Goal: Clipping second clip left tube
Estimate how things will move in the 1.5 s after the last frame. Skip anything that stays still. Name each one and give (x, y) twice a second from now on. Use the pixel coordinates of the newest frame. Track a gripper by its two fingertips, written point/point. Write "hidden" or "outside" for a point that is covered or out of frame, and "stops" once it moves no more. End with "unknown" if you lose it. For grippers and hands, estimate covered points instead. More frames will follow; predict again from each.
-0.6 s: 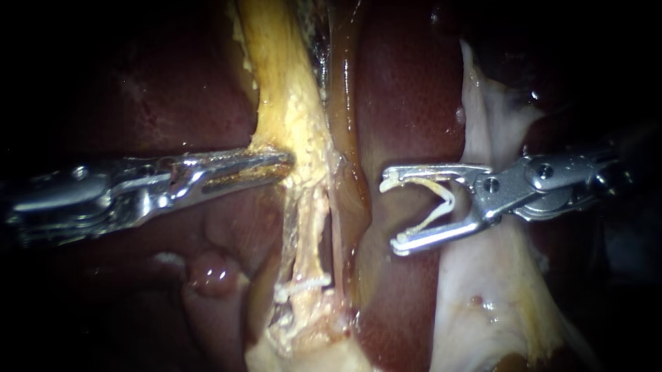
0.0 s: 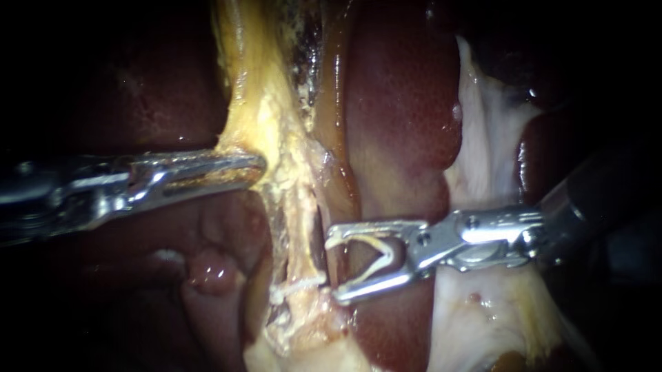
white surgical clip: (363, 261) (331, 269) (305, 291) (293, 298)
left gripper: (265, 161)/(263, 173) (257, 172)/(255, 184) stops
right gripper: (329, 230)/(337, 298) (302, 242)/(305, 305) (280, 264)/(279, 327) (266, 272)/(266, 334)

